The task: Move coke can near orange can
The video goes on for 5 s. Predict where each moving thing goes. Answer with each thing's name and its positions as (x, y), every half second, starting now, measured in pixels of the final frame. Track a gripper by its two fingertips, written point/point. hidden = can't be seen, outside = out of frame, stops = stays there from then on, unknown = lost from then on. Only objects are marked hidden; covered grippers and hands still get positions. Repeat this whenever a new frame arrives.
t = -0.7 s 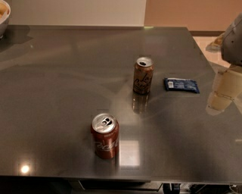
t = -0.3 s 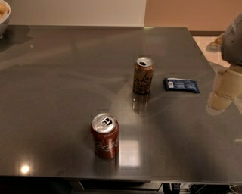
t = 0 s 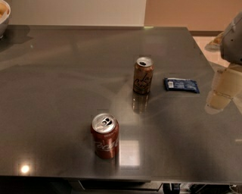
red coke can: (105, 136) (105, 136) (105, 136) (105, 136) (105, 136) (105, 136) (105, 136) (106, 135) (108, 133) (120, 119) (137, 102)
robot gripper with cream fingers: (211, 111)/(206, 48) (195, 116)/(187, 52) (173, 129)/(161, 64) (151, 145)/(135, 78) (135, 155)/(119, 89) (126, 163)/(111, 95) (116, 164)/(103, 102) (107, 158)/(99, 108) (103, 144)/(101, 114) (114, 127)/(114, 100) (130, 106)/(134, 84)

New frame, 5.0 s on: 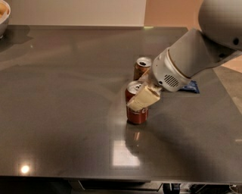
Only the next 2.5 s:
red coke can: (137, 102) (143, 98) (149, 93) (154, 90) (155, 89) (156, 88)
robot gripper with cream fingers: (130, 106)/(134, 84) (136, 100)/(141, 81) (142, 94)/(147, 78) (146, 90)/(152, 75) stops

